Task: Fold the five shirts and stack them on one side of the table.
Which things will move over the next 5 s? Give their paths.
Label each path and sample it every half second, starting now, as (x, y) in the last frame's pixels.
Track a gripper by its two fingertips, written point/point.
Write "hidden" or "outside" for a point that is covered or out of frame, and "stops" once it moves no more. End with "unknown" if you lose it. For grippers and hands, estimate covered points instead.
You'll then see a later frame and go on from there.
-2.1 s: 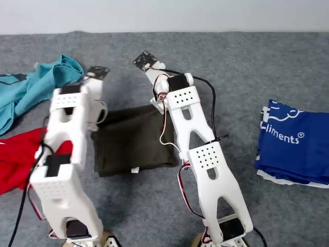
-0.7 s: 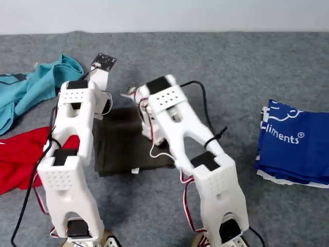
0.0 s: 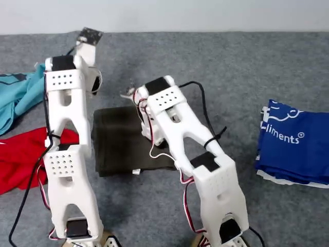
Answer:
left gripper: (91, 97)/(95, 98) (104, 107)/(108, 107) (103, 110)/(107, 111) (102, 114)/(106, 114) (104, 128)/(108, 128) (103, 137)/(107, 137) (94, 136)/(98, 137) (52, 165)/(58, 167) (17, 197)/(25, 199) (10, 203)/(19, 205) (10, 203)/(19, 205)
right gripper: (160, 147)/(164, 145) (172, 133)/(176, 131) (175, 132)/(179, 130) (177, 130)/(181, 128) (196, 119)/(201, 117) (213, 114)/(219, 111) (218, 120)/(224, 118) (200, 143)/(210, 141) (157, 156)/(172, 153) (144, 159)/(162, 156) (149, 158)/(154, 156)

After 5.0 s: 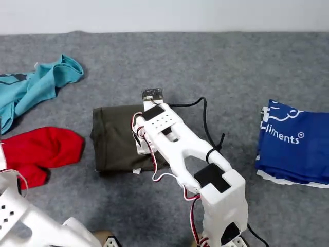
dark olive folded shirt: (134, 138) (162, 137) (186, 129) (195, 124) stops
right gripper: (149, 158)/(154, 156) (192, 140)/(196, 138) (219, 122)/(223, 120) (220, 119)/(228, 114) (211, 127)/(222, 121) (202, 137)/(215, 131) (193, 146)/(207, 141) (194, 139)/(209, 136) (195, 131)/(211, 130) (196, 128)/(211, 128) (198, 127)/(209, 128)

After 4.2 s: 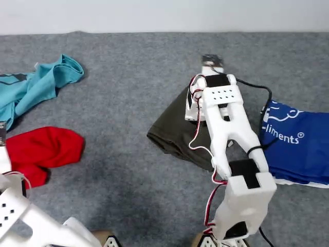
dark olive folded shirt: (196, 125) (196, 125) (196, 124) (196, 123) (207, 126) (224, 126) (264, 112) (280, 117) (280, 121) (291, 130) (293, 135)
right gripper: (195, 128)/(212, 128) (197, 127)/(210, 128) (199, 126)/(208, 128) (201, 126)/(206, 128) (210, 122)/(215, 124) (225, 119)/(230, 120) (263, 117)/(268, 117) (280, 122)/(286, 122) (283, 128)/(289, 128) (299, 132)/(305, 132) (302, 139)/(308, 139)

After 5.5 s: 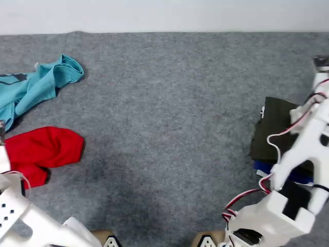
left gripper: (12, 203)/(23, 205) (12, 203)/(23, 205) (12, 203)/(23, 205) (12, 203)/(23, 205) (12, 203)/(23, 205) (12, 203)/(23, 205) (22, 186)/(35, 191) (35, 166)/(50, 172) (48, 149)/(66, 159) (62, 147)/(79, 157) (71, 130)/(75, 132)
right gripper: (297, 137)/(306, 138) (282, 158)/(289, 158) (293, 150)/(300, 150) (304, 142)/(310, 142) (312, 127)/(318, 127) (322, 133)/(327, 133) (309, 136)/(315, 136) (290, 139)/(298, 138) (278, 144)/(286, 143) stops

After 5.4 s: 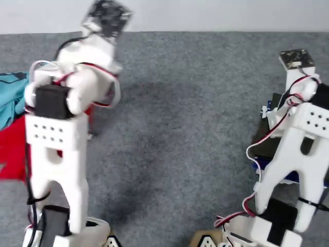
red shirt with dark print: (41, 139) (105, 125) (118, 130) (126, 133) (126, 133) (126, 133) (128, 132) (133, 126) (139, 121) (145, 116) (149, 115)
left gripper: (88, 105)/(94, 108) (155, 86)/(161, 91) (133, 108)/(145, 115) (105, 132)/(121, 140) (72, 155)/(86, 160) (55, 165)/(66, 167) (57, 168)/(68, 171) (64, 167)/(75, 169) (71, 165)/(83, 167) (78, 155)/(89, 158) (71, 101)/(85, 103)
right gripper: (277, 143)/(286, 142) (270, 160)/(280, 158) (264, 164)/(276, 162) (243, 163)/(257, 159) (209, 149)/(226, 144) (207, 138)/(224, 134) (211, 135)/(226, 130) (220, 115)/(232, 112) (229, 96)/(238, 94) (239, 81)/(244, 80) (243, 81)/(248, 80)

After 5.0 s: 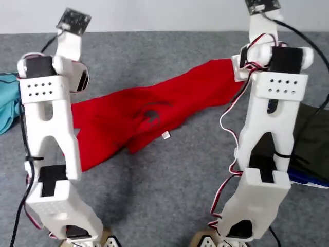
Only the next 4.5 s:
red shirt with dark print: (149, 115) (154, 115) (154, 115) (154, 115) (154, 115) (154, 114) (155, 101) (158, 90) (152, 96) (145, 102)
left gripper: (71, 101)/(85, 103) (119, 129)/(133, 136) (123, 132)/(136, 140) (127, 136)/(140, 145) (131, 139)/(144, 150) (135, 140)/(139, 143) (107, 100)/(112, 103) (54, 85)/(60, 87) (30, 87)/(35, 90) (5, 89)/(10, 93)
right gripper: (243, 81)/(248, 80) (246, 82)/(251, 80) (246, 82)/(251, 81) (246, 82)/(251, 81) (246, 83)/(251, 81) (246, 83)/(251, 81) (251, 60)/(257, 59) (273, 12)/(282, 13) (287, 8)/(296, 9) (300, 3)/(310, 4)

